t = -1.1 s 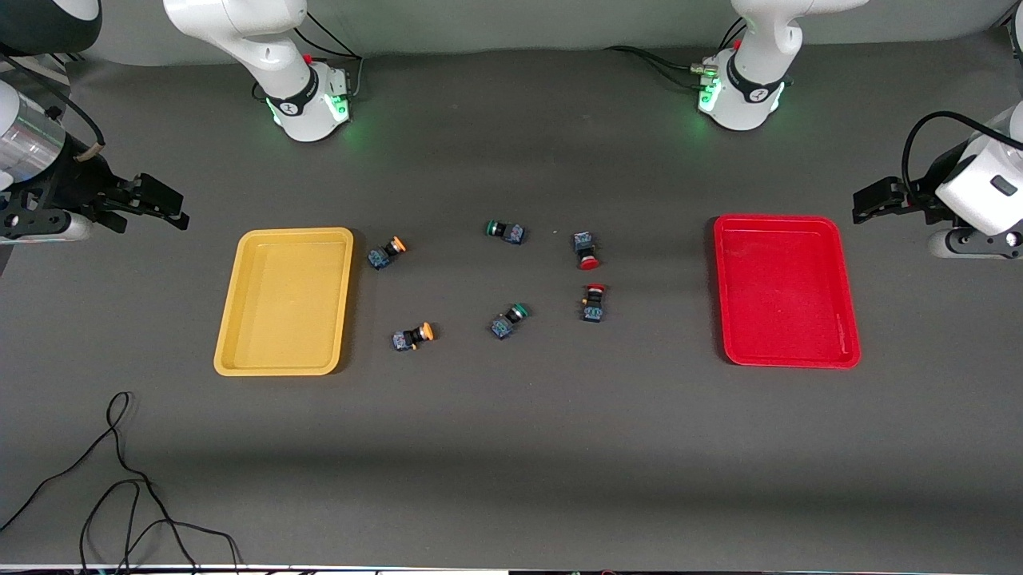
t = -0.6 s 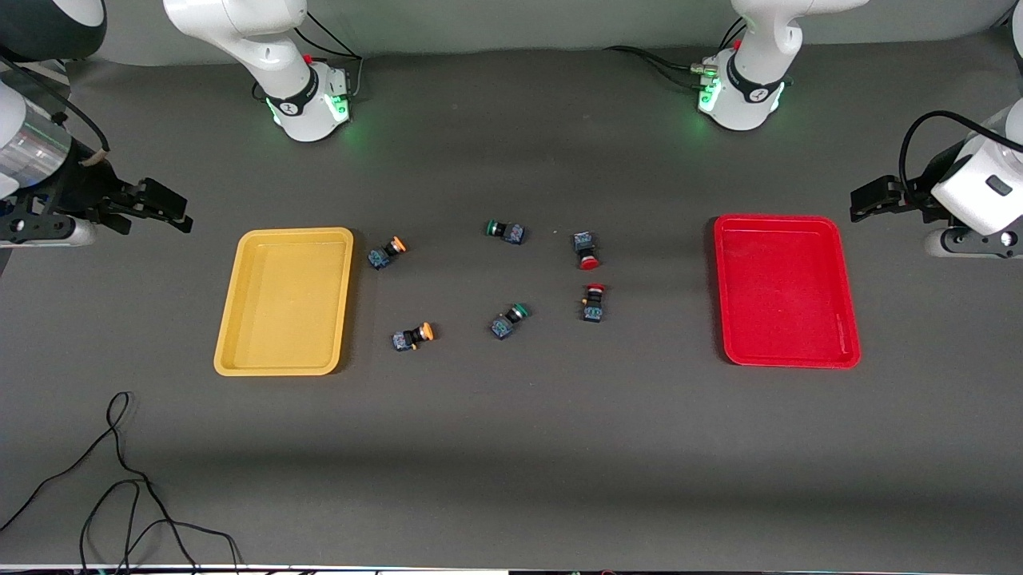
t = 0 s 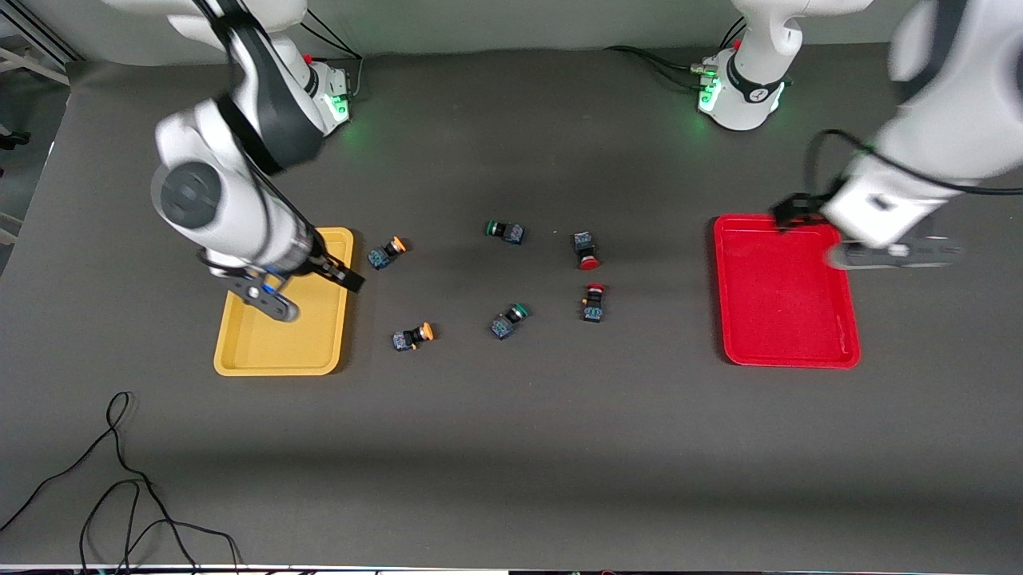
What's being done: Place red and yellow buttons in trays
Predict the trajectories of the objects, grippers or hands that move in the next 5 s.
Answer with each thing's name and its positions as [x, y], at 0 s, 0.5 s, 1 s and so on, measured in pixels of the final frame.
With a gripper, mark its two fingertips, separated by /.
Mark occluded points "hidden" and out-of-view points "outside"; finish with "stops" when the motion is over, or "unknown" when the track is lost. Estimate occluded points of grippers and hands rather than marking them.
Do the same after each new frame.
yellow-capped push button: [387, 251] [387, 251] [387, 251] [387, 251] [381, 254] [305, 275] [311, 278] hidden hidden hidden hidden
red-capped push button: [585, 249] [585, 249] [585, 249] hidden hidden hidden [750, 267] [745, 277] [740, 287] stops
robot's left gripper: [778, 229]/[840, 226] [633, 217]/[689, 210] [577, 230]/[624, 228] [563, 251]/[603, 247] [573, 259]/[590, 256] [603, 271]/[621, 266] [739, 279]/[758, 277] [736, 296]/[755, 296] [742, 298]/[789, 296] [649, 304]/[694, 296] [579, 311]/[620, 302]
robot's right gripper: [318, 257]/[358, 283] [348, 248]/[379, 275] [364, 239]/[390, 267] [371, 239]/[393, 264] [375, 251]/[386, 264] [294, 271]/[307, 285] [294, 266]/[312, 283] [283, 283]/[313, 313] [380, 315]/[405, 350] [402, 322]/[424, 355] [404, 330]/[417, 350]

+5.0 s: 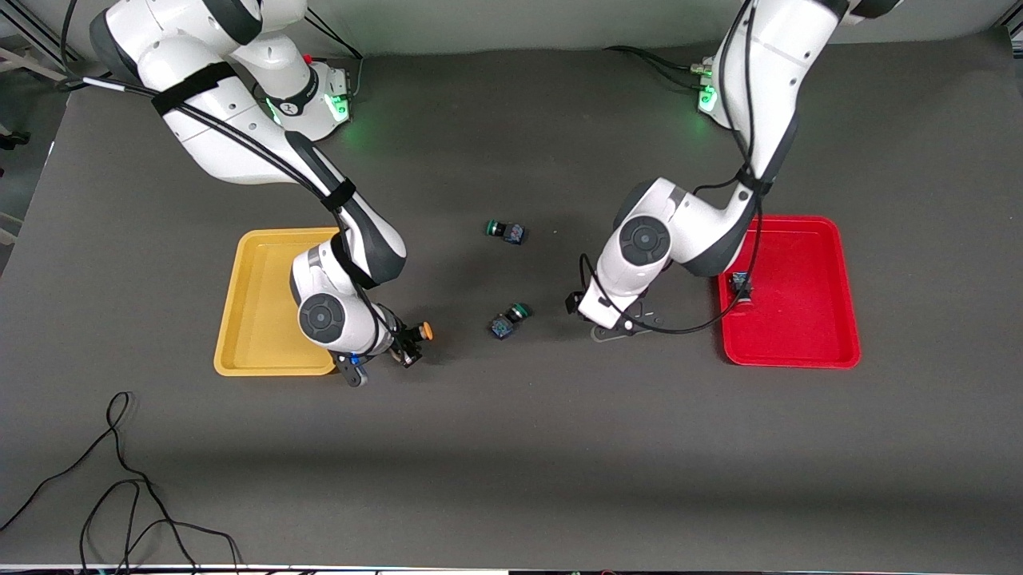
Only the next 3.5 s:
yellow-capped push button: [412, 337] [361, 324] [292, 322] [286, 328] stops
red-capped push button: hidden hidden [654, 300] [709, 301] [799, 302] [809, 302] stops
robot's left gripper: [579, 311]/[620, 302] [581, 316]/[603, 311] [606, 317]/[627, 311] [753, 305]/[776, 303] [800, 306]/[824, 306] [821, 301]/[869, 302] [880, 265]/[938, 267] [872, 235]/[936, 241]
robot's right gripper: [404, 330]/[417, 350] [350, 322]/[364, 339] [272, 321]/[287, 336] [272, 322]/[293, 341] [215, 307]/[252, 333] [133, 244]/[189, 251] [121, 210]/[178, 210] [131, 227]/[187, 225]

